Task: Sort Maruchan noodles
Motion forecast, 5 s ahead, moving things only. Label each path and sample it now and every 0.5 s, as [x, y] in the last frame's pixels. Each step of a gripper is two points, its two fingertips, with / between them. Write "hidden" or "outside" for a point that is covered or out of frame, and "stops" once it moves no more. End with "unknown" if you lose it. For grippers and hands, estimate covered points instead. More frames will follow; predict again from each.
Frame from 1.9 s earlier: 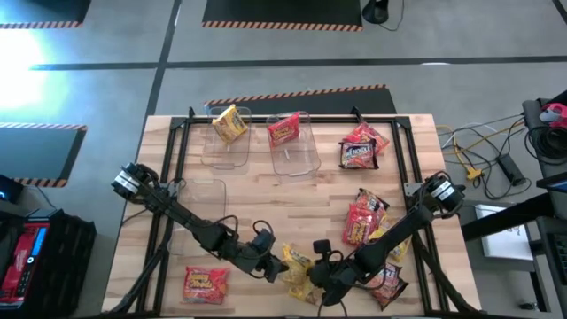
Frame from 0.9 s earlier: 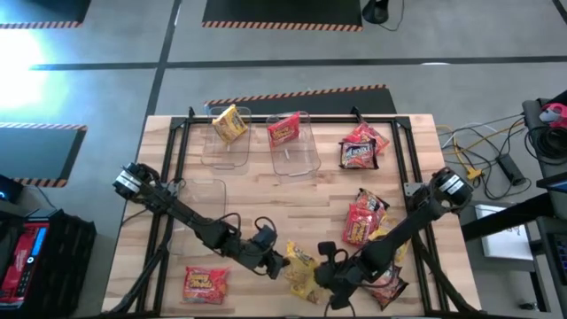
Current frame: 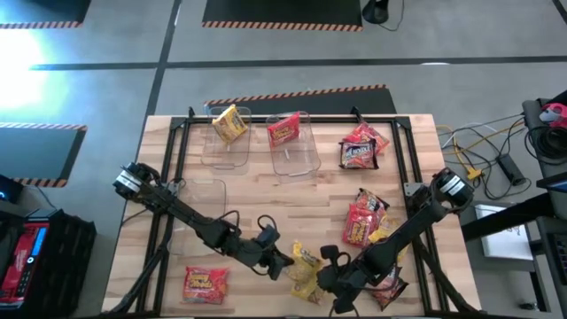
yellow noodle packet: [304, 262] [305, 246] hidden hidden hidden [224, 139] [230, 138] stops
robot's left gripper: [293, 262]/[293, 262] [296, 249]/[296, 249] [281, 198]/[281, 198] [229, 148]/[229, 148] [223, 136]/[223, 136] [226, 132]/[226, 132] [223, 124]/[225, 126] [221, 111]/[225, 116] [264, 152]/[268, 158] [255, 234]/[257, 242] [260, 253]/[264, 261]
robot's right gripper: [318, 285]/[318, 284] [320, 287]/[320, 286] [321, 288]/[320, 287] [319, 285]/[319, 285] [319, 284]/[319, 284] [319, 283]/[318, 283] [317, 280]/[316, 280] [315, 277]/[314, 277] [312, 285]/[312, 284] [312, 290]/[312, 289] [322, 298]/[322, 297]

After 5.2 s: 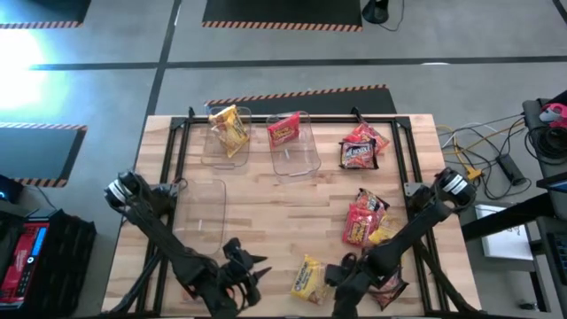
black and red noodle packet with silver back: [381, 279] hidden hidden [370, 272] [348, 264] [332, 251] [334, 251] stops
black and red noodle packet: [385, 287] hidden hidden [384, 284] hidden [357, 275] stops
robot's left gripper: [268, 259]/[272, 267] [283, 257]/[287, 265] [304, 255]/[307, 261] [307, 256]/[310, 263] [308, 257]/[310, 263] [308, 245]/[310, 251] [319, 241]/[320, 247] [319, 246]/[320, 251] stops
robot's right gripper: [336, 302]/[336, 301] [360, 291]/[361, 290] [384, 291]/[386, 288] [383, 280]/[384, 277] [352, 264]/[353, 262] [340, 256]/[341, 254] [352, 280]/[355, 278] [352, 272]/[360, 269] [349, 263]/[357, 261] [344, 262]/[351, 259] [342, 260]/[349, 257]

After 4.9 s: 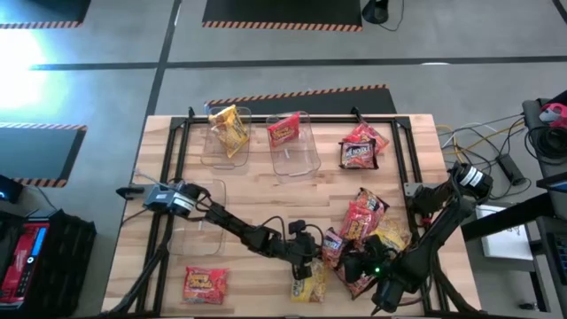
black and red noodle packet with silver back: [338, 250] [338, 249] [337, 249] [337, 247] [337, 247] [336, 246] [335, 244] [333, 245] [329, 249] [327, 250] [315, 249]
robot's left gripper: [320, 249]/[321, 253] [320, 249]/[321, 253] [320, 247]/[321, 251] [321, 247]/[321, 251] [321, 247]/[321, 251] [321, 247]/[322, 251] [321, 247]/[322, 251] [311, 250]/[311, 254] [295, 237]/[296, 242] [296, 239]/[297, 247] [302, 243]/[301, 256]
robot's right gripper: [342, 260]/[349, 257] [342, 259]/[351, 256] [336, 252]/[346, 249] [336, 250]/[346, 247] [338, 249]/[346, 246] [339, 249]/[345, 246] [339, 249]/[344, 246] [340, 251]/[343, 246] [338, 258]/[340, 252] [336, 258]/[338, 252] [328, 256]/[328, 249]

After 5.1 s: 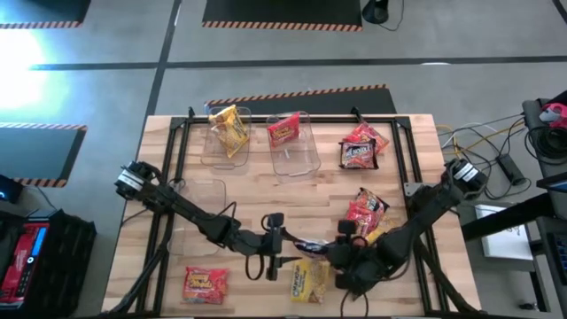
black and red noodle packet with silver back: [313, 248] [305, 245] [303, 244] [303, 244] [303, 244] [304, 243] [306, 243] [299, 236] [285, 228] [263, 238] [263, 238]
robot's left gripper: [304, 243]/[303, 257] [304, 239]/[303, 253] [304, 239]/[303, 253] [304, 239]/[303, 253] [304, 242]/[303, 251] [304, 243]/[304, 250] [304, 245]/[304, 246] [303, 241]/[303, 241] [277, 215]/[277, 215] [256, 205]/[256, 205] [257, 227]/[258, 233]
robot's right gripper: [325, 255]/[326, 248] [317, 250]/[316, 243] [314, 250]/[312, 242] [312, 250]/[310, 243] [311, 250]/[310, 243] [311, 252]/[309, 243] [312, 253]/[310, 241] [320, 246]/[320, 233] [327, 241]/[326, 229] [324, 242]/[325, 229] [308, 251]/[309, 240]

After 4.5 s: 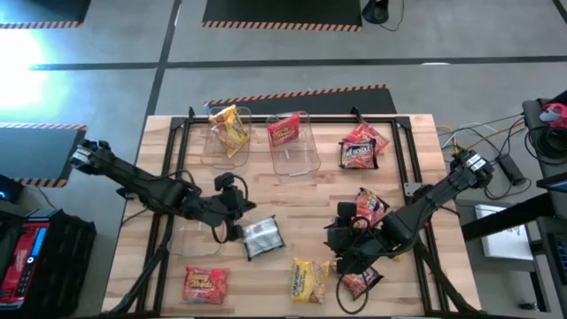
clear plastic container: [198, 217] [198, 217] [198, 217] [198, 217] [198, 217] [204, 217] [214, 219] [224, 225] [213, 215] [207, 213] [203, 214]
robot's left gripper: [256, 205]/[256, 205] [257, 227]/[258, 233] [249, 231]/[252, 238] [250, 216]/[253, 223] [250, 211]/[253, 216] [254, 217]/[256, 221] [266, 228]/[268, 233] [259, 223]/[261, 227] [232, 207]/[235, 211] [233, 216]/[235, 221] [220, 217]/[223, 221]
robot's right gripper: [324, 242]/[325, 229] [308, 251]/[309, 240] [287, 257]/[288, 246] [278, 258]/[278, 248] [278, 256]/[277, 246] [277, 251]/[275, 241] [280, 254]/[277, 243] [283, 253]/[280, 242] [284, 253]/[282, 243] stops

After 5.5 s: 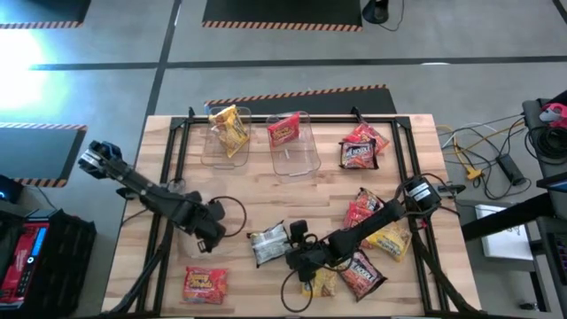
yellow noodle packet: [319, 276] [320, 276] [322, 276] [322, 276] [323, 275] [324, 274] [326, 272] [328, 270] [329, 269] [334, 269] [337, 269]
black and red noodle packet with silver back: [270, 244] [271, 244] [273, 244] [273, 243] [273, 243] [273, 243] [273, 242] [274, 239] [278, 234] [286, 236] [291, 238]
black and red noodle packet: [361, 275] [362, 275] [363, 275] [363, 275] [363, 274] [364, 274] [365, 274] [366, 274] [367, 274] [373, 275] [377, 276]
clear plastic container: [203, 218] [205, 220] [206, 221] [206, 221] [206, 222] [206, 226] stops
robot's left gripper: [206, 222]/[207, 227] [213, 220]/[215, 225] [241, 222]/[243, 227] [251, 236]/[254, 245] [256, 250]/[261, 257] [260, 262]/[267, 265] [257, 255]/[264, 260] [261, 258]/[269, 263] [259, 257]/[268, 260] [267, 236]/[273, 243] [275, 225]/[279, 234]
robot's right gripper: [289, 254]/[287, 244] [289, 255]/[287, 244] [288, 255]/[287, 243] [293, 256]/[292, 244] [295, 255]/[294, 244] [296, 253]/[294, 244] [294, 251]/[293, 244] [287, 253]/[287, 246] [293, 243]/[293, 237] [305, 243]/[303, 238] [308, 250]/[307, 245]

